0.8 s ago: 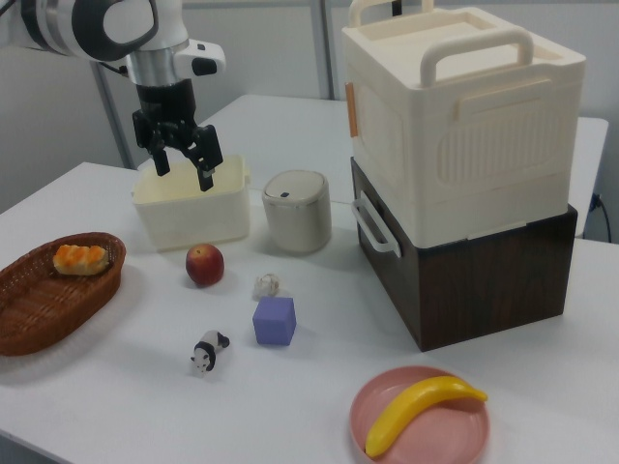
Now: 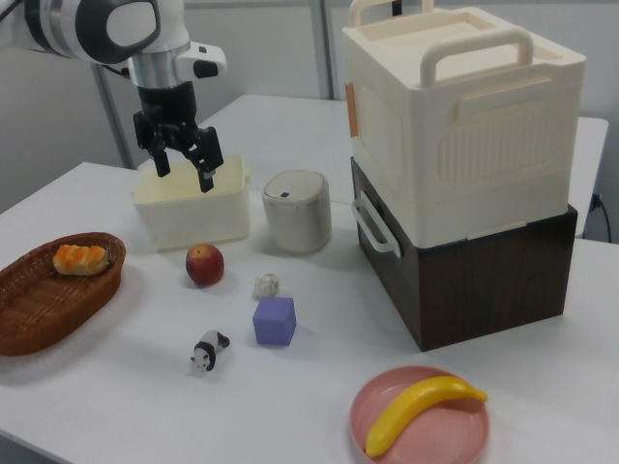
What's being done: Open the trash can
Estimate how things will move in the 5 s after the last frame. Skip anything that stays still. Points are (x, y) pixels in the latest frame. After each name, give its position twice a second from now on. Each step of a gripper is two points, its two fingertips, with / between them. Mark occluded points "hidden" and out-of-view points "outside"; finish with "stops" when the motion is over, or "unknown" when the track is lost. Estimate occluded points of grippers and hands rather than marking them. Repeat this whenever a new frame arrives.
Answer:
gripper: (206, 188)/(166, 176) (208, 186)/(178, 176) (210, 168)/(210, 168) (235, 166)/(235, 166) (255, 165)/(255, 165) (270, 165)/(270, 165) (275, 168)/(275, 168) (278, 175)/(278, 175) (281, 174)/(281, 174) (283, 179)/(282, 179) (287, 183)/(286, 183)

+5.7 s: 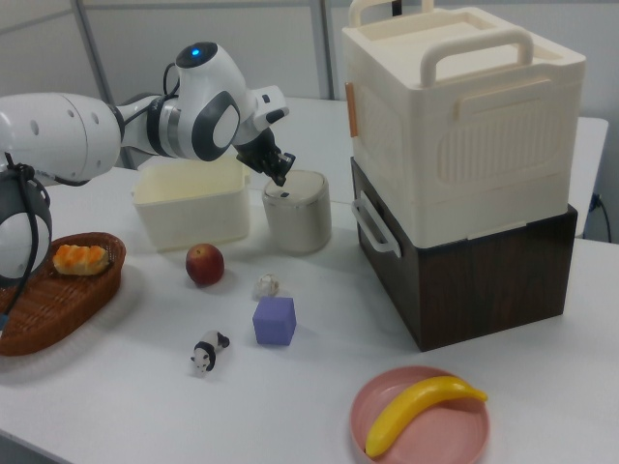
gripper: (282, 184)/(282, 184) (285, 187)/(284, 187) (287, 189)/(286, 189) (288, 193)/(288, 193) (288, 193)/(288, 193) (296, 182)/(296, 182) (288, 142)/(287, 142) (250, 170)/(240, 167) (234, 182)/(197, 173) (209, 179)/(171, 169) (209, 179)/(173, 167)

